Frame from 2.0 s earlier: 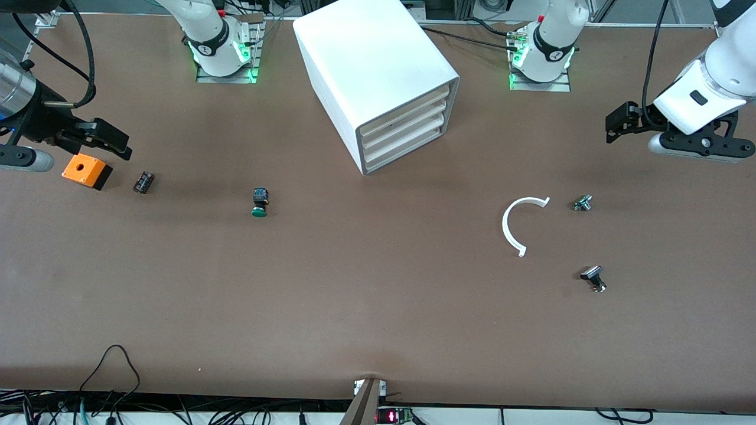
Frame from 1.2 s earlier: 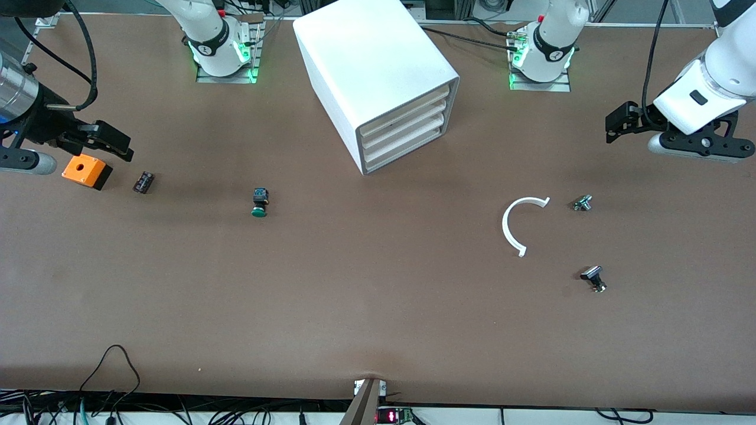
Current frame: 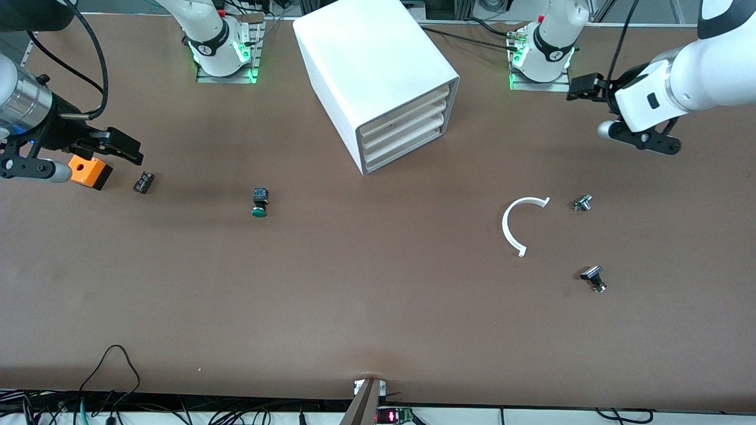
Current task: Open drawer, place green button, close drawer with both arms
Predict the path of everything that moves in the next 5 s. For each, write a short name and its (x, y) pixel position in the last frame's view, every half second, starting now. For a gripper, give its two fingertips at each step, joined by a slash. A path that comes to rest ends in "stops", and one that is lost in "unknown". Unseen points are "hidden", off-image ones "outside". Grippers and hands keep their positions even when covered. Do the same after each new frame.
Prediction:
robot's left gripper: (568, 96)/(608, 108) (516, 87)/(546, 109) (484, 133)/(498, 160) (446, 140)/(454, 161) (436, 133)/(440, 149) (428, 135)/(430, 146) (419, 127)/(419, 138) (417, 129)/(418, 140) (415, 125)/(416, 133) (415, 126)/(415, 129) (417, 131)/(417, 134)
robot's right gripper: (93, 156)/(138, 160) (96, 155)/(140, 160) (95, 155)/(139, 160) (96, 155)/(140, 160) (97, 155)/(142, 160) (95, 153)/(140, 158) (98, 156)/(143, 161) (100, 157)/(144, 163) (131, 174)/(172, 179) (182, 179)/(219, 184) (215, 181)/(249, 183)

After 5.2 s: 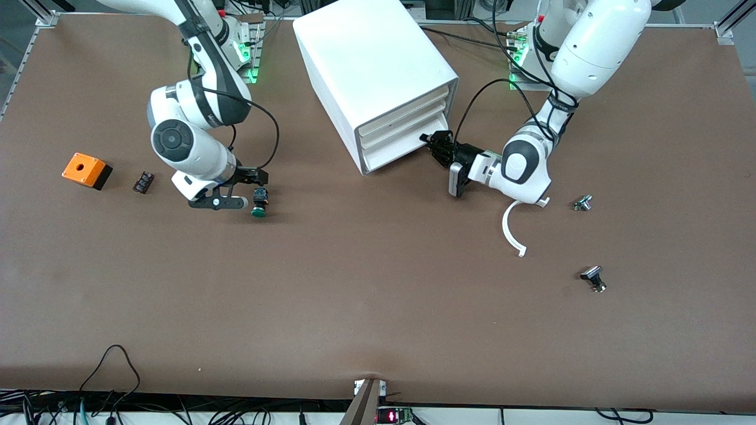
green push button: (260, 202) (260, 202) (260, 202) (261, 205) (274, 216) (309, 217) (363, 202) (395, 189) (406, 183) (413, 179) (415, 178)
white drawer: (389, 120) (403, 140) (414, 155) stops
robot's left gripper: (419, 136)/(420, 139) (435, 157)/(435, 160) (445, 169)/(445, 172) (446, 173)/(446, 178) (450, 169)/(452, 186) (464, 166)/(469, 184) (499, 174)/(516, 193) (515, 180)/(546, 196) (533, 199)/(569, 212) (537, 216)/(573, 228) (524, 220)/(561, 220)
robot's right gripper: (227, 182)/(259, 183) (240, 194)/(271, 193) (247, 195)/(273, 194) (254, 197)/(267, 197) (265, 210)/(279, 209) (298, 210)/(314, 210) (364, 196)/(379, 198) (404, 169)/(418, 172) (411, 168)/(424, 172) (402, 169)/(432, 178) (354, 198)/(390, 209)

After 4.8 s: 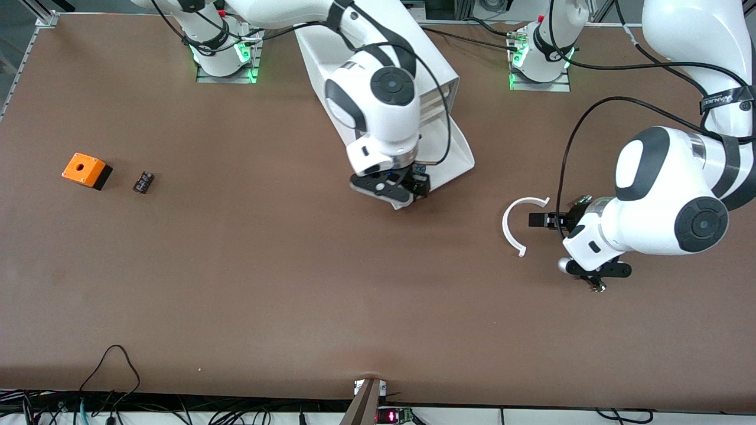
green push button: (415, 178) (415, 178) (415, 178) (413, 176) (407, 165) (400, 155) (394, 146) (388, 139) stops
white drawer: (415, 157) (415, 157) (415, 157) (413, 155) (406, 145) (399, 134) (392, 125) (387, 118) stops
robot's left gripper: (532, 220)/(569, 223) (499, 229)/(534, 223) (448, 215)/(479, 205) (430, 203)/(458, 192) (420, 193)/(449, 183) (417, 176)/(446, 167) (409, 162)/(437, 152) (403, 152)/(431, 142) (402, 150)/(429, 139) (402, 151)/(431, 140) (435, 169)/(467, 158)
robot's right gripper: (380, 186)/(414, 197) (301, 212)/(341, 217) (192, 228)/(235, 230) (102, 210)/(147, 212) (75, 160)/(121, 165) (64, 136)/(110, 142) (56, 138)/(103, 145) (80, 137)/(126, 144) (76, 115)/(122, 123) (68, 118)/(115, 124) (67, 120)/(116, 126)

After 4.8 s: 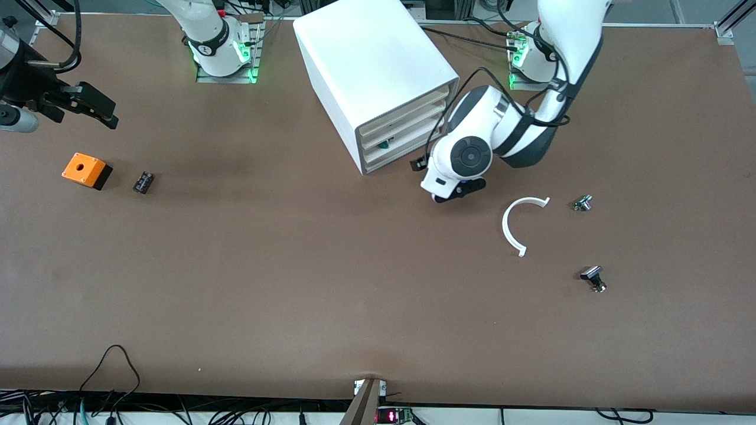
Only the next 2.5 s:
robot's left gripper: (421, 161)/(452, 150) (462, 176)/(499, 169) (540, 178)/(585, 182) (589, 165)/(637, 175) (607, 161)/(653, 166) (621, 161)/(666, 162)

